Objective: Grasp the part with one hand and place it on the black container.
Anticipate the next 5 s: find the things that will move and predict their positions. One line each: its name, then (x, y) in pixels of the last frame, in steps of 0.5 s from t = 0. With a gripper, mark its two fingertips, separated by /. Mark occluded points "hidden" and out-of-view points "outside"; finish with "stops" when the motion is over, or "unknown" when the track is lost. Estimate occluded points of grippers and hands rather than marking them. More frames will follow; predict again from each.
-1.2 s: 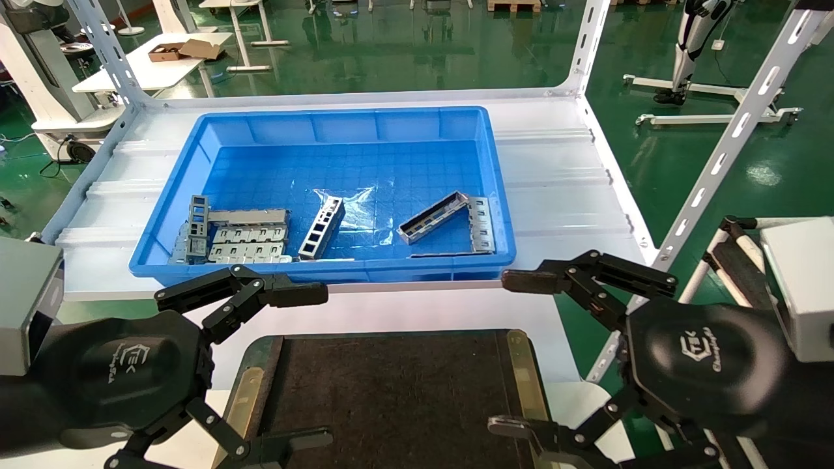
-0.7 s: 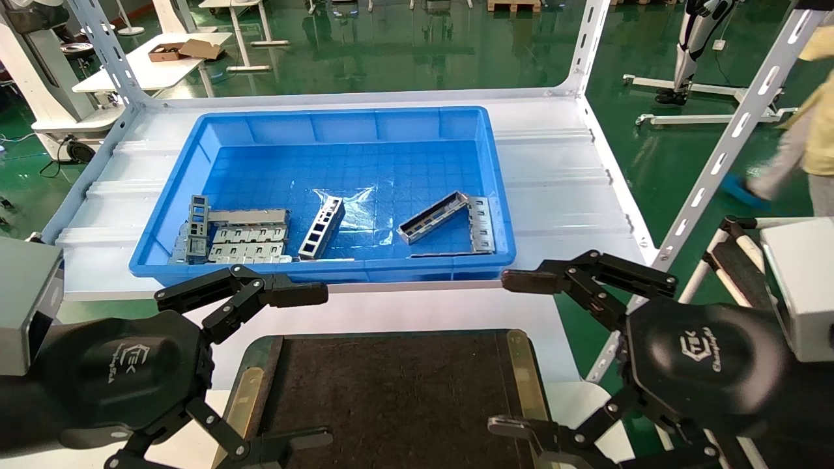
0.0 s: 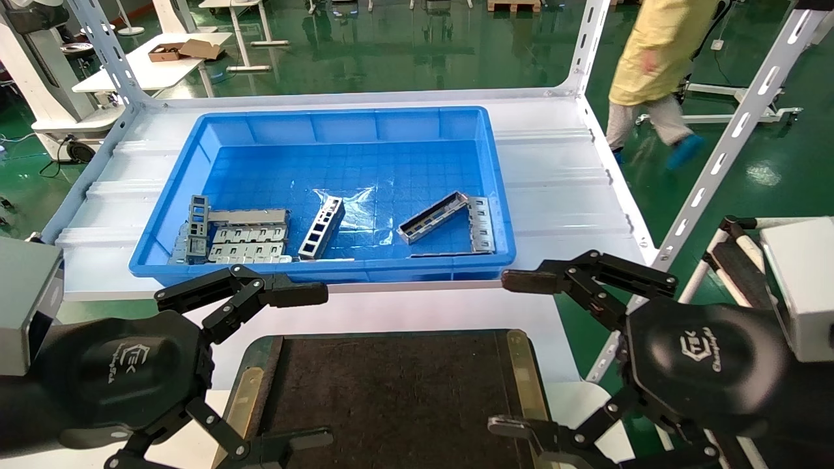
rectangular metal bracket: (433, 218) (433, 218) (433, 218) (433, 218) (433, 218) (433, 218) (433, 218) (432, 217) (435, 208) (453, 180) (461, 200)
robot's left gripper: (278, 419)/(285, 299) (303, 378)/(300, 275) (375, 293)/(353, 225) (425, 229)/(396, 183) (447, 210)/(414, 176) (443, 217)/(410, 187) (442, 224)/(412, 199) (438, 224)/(419, 209) (432, 215)/(424, 208) (452, 180)/(443, 173) (455, 196)/(448, 185)
robot's right gripper: (508, 405)/(514, 294) (508, 405)/(514, 294) (508, 405)/(514, 294) (508, 405)/(514, 294) (508, 405)/(514, 294) (508, 405)/(514, 294) (503, 397)/(509, 298) (492, 374)/(498, 313) (488, 351)/(490, 332) (489, 344)/(489, 339) (489, 344)/(489, 339)

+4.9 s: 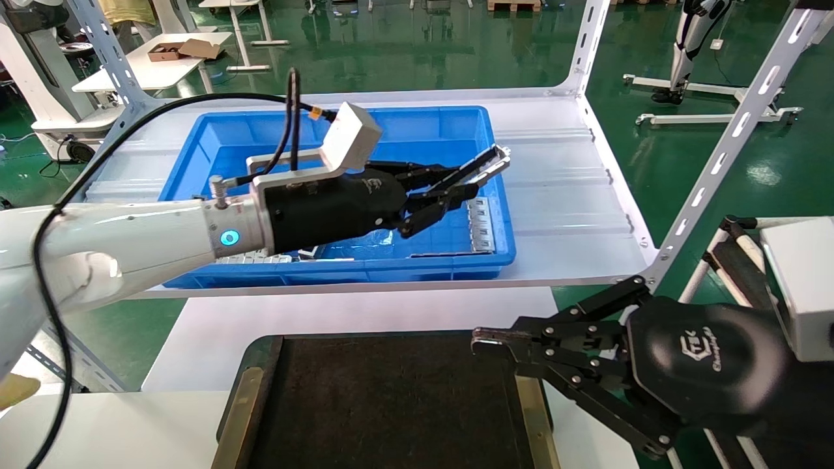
rectangular metal bracket: (467, 179) (441, 286) (416, 365) (395, 392) (396, 386) (397, 380) (397, 379) (398, 384) stops
robot's left gripper: (456, 184)/(448, 174) (442, 281)/(436, 267) (410, 385)/(403, 373) (394, 398)/(385, 392) (396, 384)/(386, 383) (397, 376)/(388, 377) (398, 381)/(388, 382) (396, 384)/(386, 386) (406, 376)/(388, 377) (419, 380)/(387, 371) (422, 405)/(387, 376)
robot's right gripper: (489, 344)/(489, 339) (489, 344)/(489, 339) (489, 344)/(489, 339) (489, 344)/(489, 339) (489, 344)/(489, 339) (489, 344)/(489, 339) (489, 344)/(489, 339) (488, 346)/(489, 337) (489, 362)/(493, 323) (498, 388)/(504, 304) (507, 403)/(513, 295)

